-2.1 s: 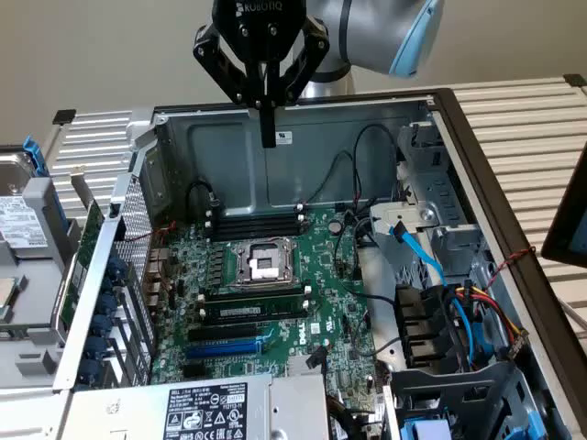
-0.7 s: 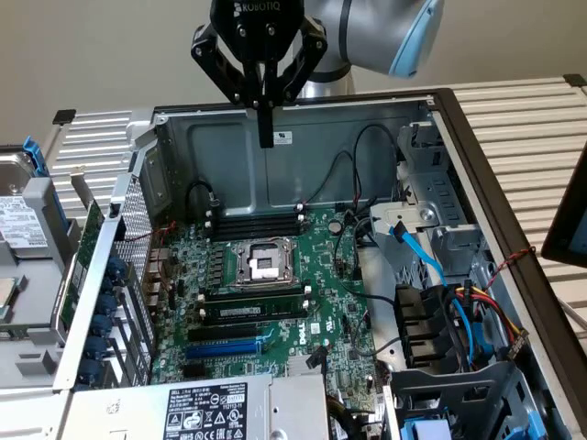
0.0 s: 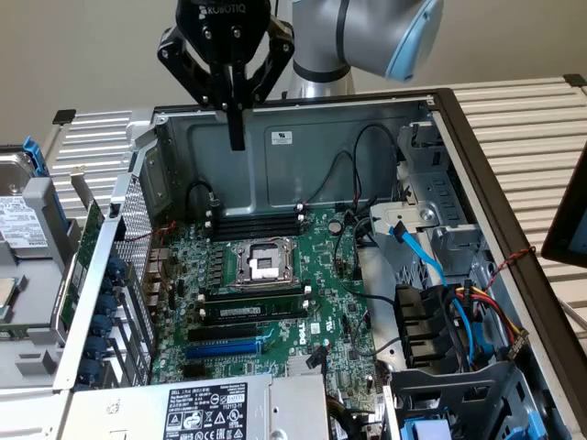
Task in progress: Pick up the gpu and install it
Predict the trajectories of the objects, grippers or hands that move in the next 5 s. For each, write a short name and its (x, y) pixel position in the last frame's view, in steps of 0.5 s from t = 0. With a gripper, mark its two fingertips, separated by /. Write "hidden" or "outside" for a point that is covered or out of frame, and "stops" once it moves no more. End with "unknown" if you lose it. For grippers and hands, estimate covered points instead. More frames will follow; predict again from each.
gripper: (257, 159)/(257, 159) (233, 162)/(233, 162) (207, 165)/(206, 165) (181, 167)/(180, 167) (155, 170)/(154, 170) (129, 172)/(129, 172) (107, 174)/(106, 174) (87, 177)/(86, 177) (68, 180)/(67, 180) (48, 184)/(47, 184) (34, 188)/(34, 188)

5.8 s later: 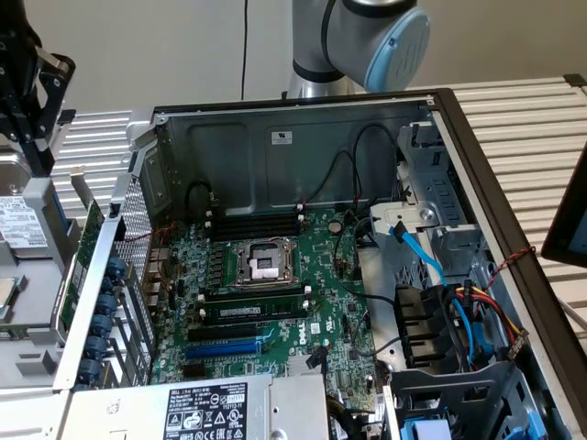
gripper: (23, 195)/(22, 195) (18, 200)/(18, 200) (5, 204)/(4, 204) (5, 207)/(4, 207) (1, 211)/outside (11, 216)/outside (15, 222)/outside (17, 225)/outside (20, 230)/outside (25, 232)/outside (28, 229)/outside

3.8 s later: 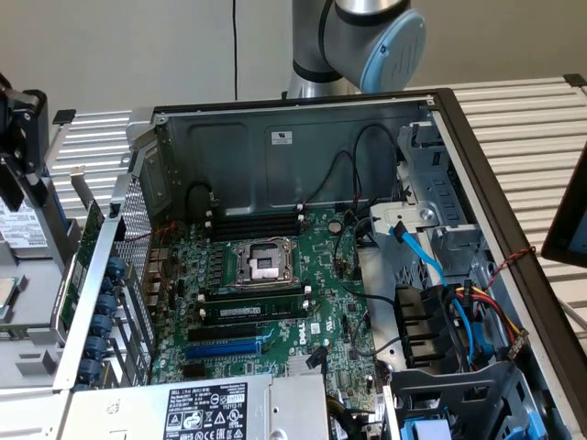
gripper: (18, 227)/outside (24, 231)/outside (27, 230)/outside (29, 235)/outside (30, 243)/outside (31, 249)/outside (32, 255)/outside (34, 261)/(0, 265) (39, 264)/(6, 268) (43, 270)/(10, 274) (45, 277)/(13, 281)

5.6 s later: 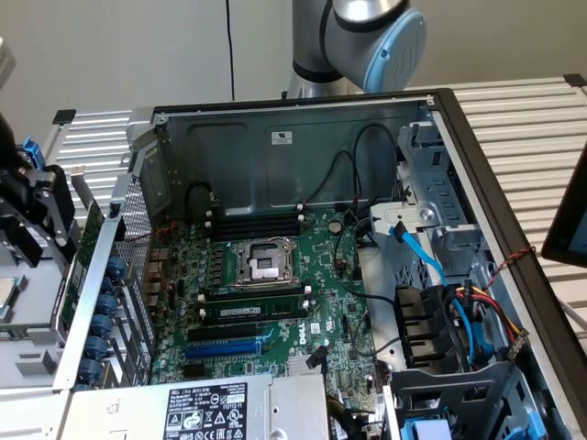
gripper: (49, 284)/(16, 288) (54, 291)/(16, 295) (61, 295)/(23, 298) (64, 296)/(26, 299) (68, 302)/(30, 305) (72, 306)/(35, 309) (75, 307)/(38, 309) stops

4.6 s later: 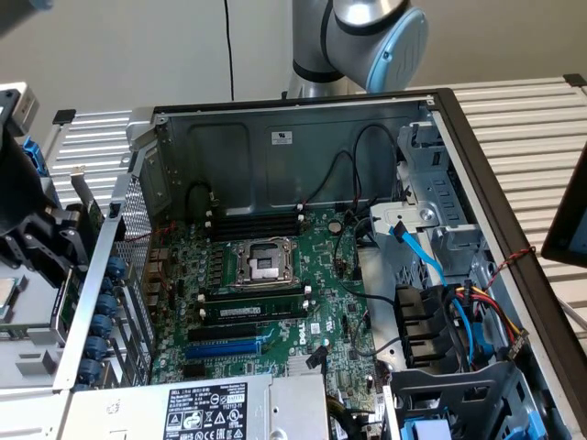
gripper: (77, 308)/(39, 311) (77, 308)/(39, 311) (78, 311)/(40, 314) (80, 312)/(42, 315) (80, 312)/(42, 315) (80, 313)/(44, 317) (78, 315)/(48, 318) (79, 315)/(49, 318) (80, 315)/(50, 318) (74, 318)/(58, 320) (74, 318)/(58, 320)

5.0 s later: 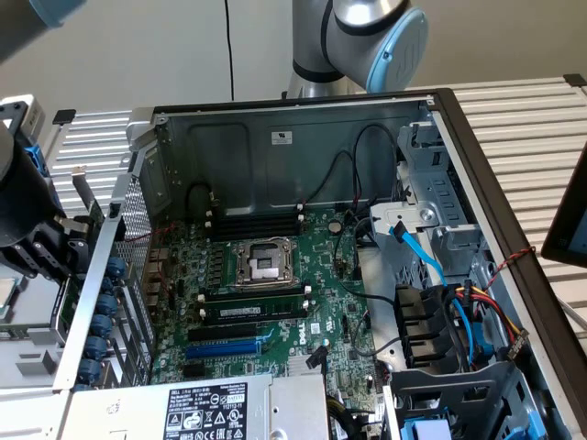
green graphics card: (81, 266) (77, 257) (73, 246) (67, 230) (61, 212) (53, 195) (46, 177) (41, 159) (39, 141) (46, 135) (53, 128)
gripper: (74, 318)/(58, 320) (69, 308)/(53, 309) (63, 294)/(47, 296) (55, 277)/(39, 278) (47, 258)/(30, 260) (38, 238)/(20, 240) (27, 219)/(10, 221) (21, 200)/(2, 202) (22, 181)/(3, 183) (27, 177)/(8, 179) (34, 173)/(15, 174)

